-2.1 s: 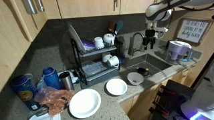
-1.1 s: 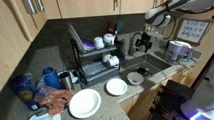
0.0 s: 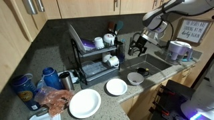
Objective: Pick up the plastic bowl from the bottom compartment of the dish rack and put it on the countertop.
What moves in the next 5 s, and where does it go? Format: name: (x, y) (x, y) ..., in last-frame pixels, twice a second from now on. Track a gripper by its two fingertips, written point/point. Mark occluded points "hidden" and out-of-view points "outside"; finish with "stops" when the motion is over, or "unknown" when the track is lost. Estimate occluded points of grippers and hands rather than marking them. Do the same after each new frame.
gripper: (138, 56)/(130, 52) (127, 64)/(121, 57) (119, 70)/(113, 62) (116, 74)/(110, 65) (113, 73)/(109, 64) (105, 78)/(101, 69) (102, 72)/(98, 64) (102, 72)/(96, 65) (99, 76)/(94, 70) (97, 75)/(94, 72) (96, 74)/(95, 73)

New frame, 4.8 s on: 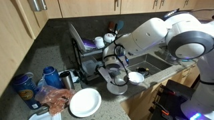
clear plastic bowl: (90, 65) (91, 66) (93, 68) (94, 71) (94, 72) (94, 74) (93, 77) (93, 81) (96, 83) (103, 83) (111, 81)
gripper: (96, 75)/(95, 73) (96, 73)/(96, 73) (99, 77)/(99, 76) (104, 82)/(104, 81) (106, 83)/(105, 83) (105, 82)/(105, 81) (105, 84)/(104, 83) (106, 87)/(106, 86) (110, 88)/(109, 88) (117, 88)/(116, 87) (123, 85)/(122, 84)

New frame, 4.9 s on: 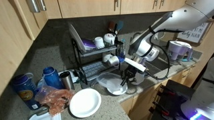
clear plastic bowl: (110, 82) (118, 76) (119, 72) (119, 72) (118, 75) (116, 82) (116, 86) (117, 89) (118, 99) (121, 111) (124, 117)
gripper: (123, 86)/(122, 85) (129, 81)/(128, 81) (129, 76)/(129, 76) (130, 77)/(129, 76) (130, 80)/(129, 79) (130, 85)/(129, 84) (134, 89)/(133, 88) (134, 91)/(133, 91) (137, 101)/(136, 100) (143, 114)/(142, 114) outside

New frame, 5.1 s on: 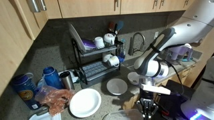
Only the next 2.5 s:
gripper: outside outside outside outside outside outside/(132, 117)

